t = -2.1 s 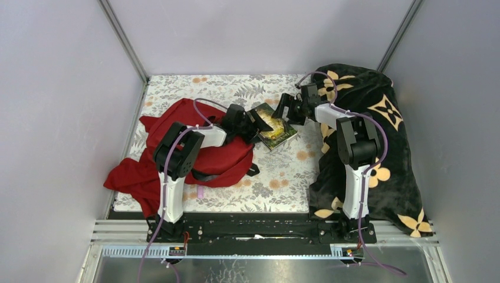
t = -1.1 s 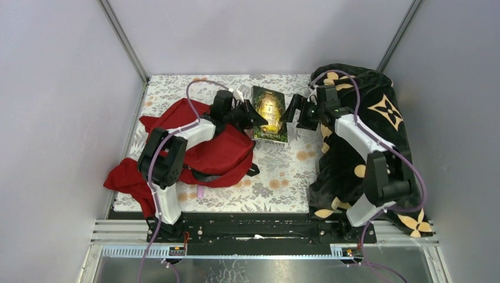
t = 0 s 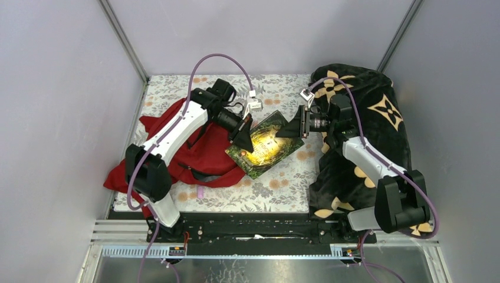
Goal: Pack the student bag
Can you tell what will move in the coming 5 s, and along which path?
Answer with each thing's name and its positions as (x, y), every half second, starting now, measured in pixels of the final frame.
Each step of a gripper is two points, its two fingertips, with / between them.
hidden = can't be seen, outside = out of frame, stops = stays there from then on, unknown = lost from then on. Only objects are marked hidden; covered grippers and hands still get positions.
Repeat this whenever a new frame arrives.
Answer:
green and gold book: (265, 145) (271, 146) (300, 126) (300, 126) (274, 121) (248, 120) (216, 131) (208, 136) stops
robot's left gripper: (253, 149)/(253, 150) (248, 136)/(255, 145) (230, 125)/(250, 136) (239, 136)/(255, 148) (231, 120)/(231, 120) (213, 89)/(213, 89) (218, 91)/(218, 91) (217, 90)/(217, 90) (210, 92)/(210, 92) (194, 112)/(194, 112) (186, 102)/(186, 102)
robot's right gripper: (275, 135)/(276, 135) (278, 139)/(279, 139) (309, 122)/(311, 123) (309, 123)/(311, 123) (302, 123)/(303, 124) (260, 118)/(261, 118) (221, 122)/(222, 122) (201, 134)/(219, 135) (221, 135)/(241, 129) (249, 115)/(265, 116) (250, 125)/(260, 126)

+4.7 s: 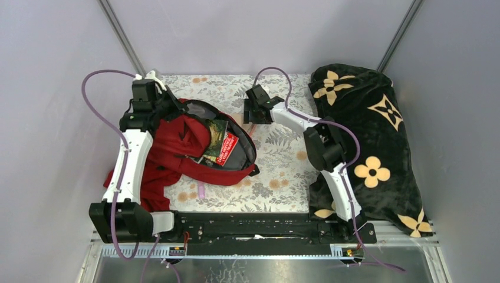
orange pen: (252, 131) (253, 135) (254, 140) (259, 144) (270, 144) (270, 145) (271, 147) (273, 149) (274, 150) stops
tan wallet: (241, 123) (244, 125) (247, 127) (254, 129) (268, 129) stops
robot's left gripper: (187, 107)/(187, 107) (195, 103)/(195, 103) (211, 111)/(211, 111) (210, 111)/(210, 111) (210, 111)/(210, 111) (211, 111)/(211, 111) (212, 113)/(212, 113) (238, 137)/(251, 140) (204, 114)/(221, 114) (189, 113)/(205, 111) (188, 113)/(204, 111)
robot's right gripper: (247, 121)/(261, 122) (250, 125)/(260, 126) (257, 132)/(267, 134) (264, 133)/(276, 134) (276, 134)/(293, 135) (272, 139)/(290, 143) (264, 144)/(282, 146) (280, 152)/(287, 153) (278, 151)/(293, 154) (273, 137)/(289, 143) (281, 148)/(290, 152)

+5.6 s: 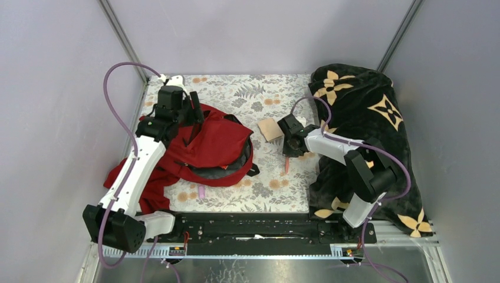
orange pen: (287, 162) (259, 130) (225, 124) (210, 125) (204, 137) (198, 134) stops
robot's left gripper: (184, 116)/(201, 113) (182, 123)/(201, 121) (180, 124)/(181, 124) (187, 119)/(187, 119) (191, 125)/(191, 125) (193, 124)/(193, 124) (195, 121)/(195, 121) (196, 122)/(196, 122) (197, 122)/(197, 122) stops
robot's right gripper: (288, 155)/(288, 155) (259, 128)/(259, 128) (226, 126)/(226, 126) (205, 115)/(205, 115) (207, 138)/(207, 138) (199, 129)/(199, 129) (195, 117)/(196, 117) (203, 118)/(211, 123) (265, 120)/(284, 123) (272, 129)/(287, 130) (272, 135)/(272, 135)

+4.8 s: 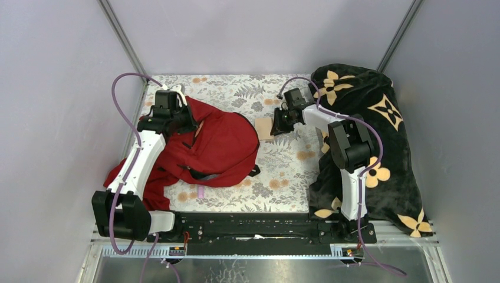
tan wallet: (264, 128) (265, 119) (248, 118) (209, 134) (208, 138) (202, 131) hidden hidden hidden hidden hidden
robot's left gripper: (199, 125)/(199, 125) (199, 125)/(199, 125) (199, 125)/(199, 125) (198, 124)/(198, 124) (197, 122)/(197, 122) (198, 122)/(198, 122) (201, 121)/(201, 121) (203, 121)/(203, 121) (203, 123)/(203, 123) (207, 132)/(226, 131) (189, 153)/(209, 148)
robot's right gripper: (272, 134)/(274, 134) (280, 133)/(280, 133) (252, 126)/(252, 126) (219, 138)/(219, 138) (218, 144)/(218, 144) (210, 133)/(210, 133) (198, 118)/(198, 118) (198, 127)/(208, 131) (219, 138)/(231, 138) (247, 145)/(265, 145) (258, 152)/(258, 152)

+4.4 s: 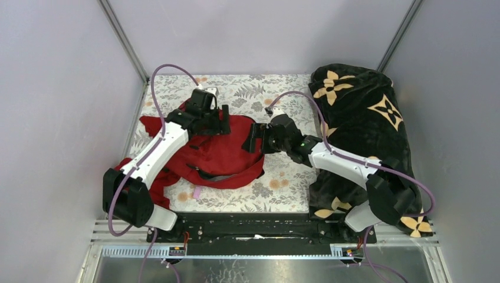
red backpack: (209, 145) (213, 140) (216, 135) (219, 131) stops
pink highlighter: (198, 187) (198, 187) (198, 186) (198, 186) (198, 186) (198, 187) (201, 177) (222, 157) (243, 139) (245, 138) (270, 122)
robot's left gripper: (210, 131)/(229, 130) (186, 145)/(206, 138) (209, 141)/(228, 138) (189, 160)/(211, 153) (190, 191)/(205, 179) (191, 191)/(202, 183) (200, 175)/(200, 175) (224, 147)/(224, 147) (245, 143)/(245, 143) (234, 144)/(251, 142) (207, 113)/(226, 107)
robot's right gripper: (243, 146)/(261, 145) (256, 153)/(257, 153) (271, 124)/(271, 124) (275, 117)/(291, 124) (280, 116)/(296, 124) (279, 117)/(295, 126) (279, 120)/(294, 128) (265, 114)/(276, 120) (239, 130)/(246, 131) (239, 131)/(240, 131) (270, 113)/(271, 114)

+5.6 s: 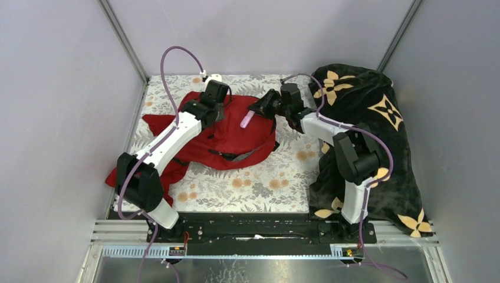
red backpack: (219, 131) (219, 131) (219, 131) (219, 131) (219, 131) (224, 133) (228, 134) stops
pink highlighter: (249, 116) (229, 113) (223, 118) (217, 121) hidden hidden hidden hidden hidden hidden hidden
robot's left gripper: (212, 113)/(212, 113) (206, 112)/(206, 112) (212, 108)/(212, 108) (210, 113)/(210, 113) (214, 114)/(214, 114) (216, 115)/(216, 115) (221, 116)/(221, 116) stops
robot's right gripper: (248, 108)/(249, 109) (227, 103)/(228, 104) (205, 110)/(206, 112) (214, 118)/(215, 119) (210, 122)/(211, 123) (201, 118)/(210, 123) (212, 120)/(226, 124) (225, 121)/(225, 121) (222, 122)/(229, 123) (233, 115)/(240, 115) (236, 122)/(236, 122)

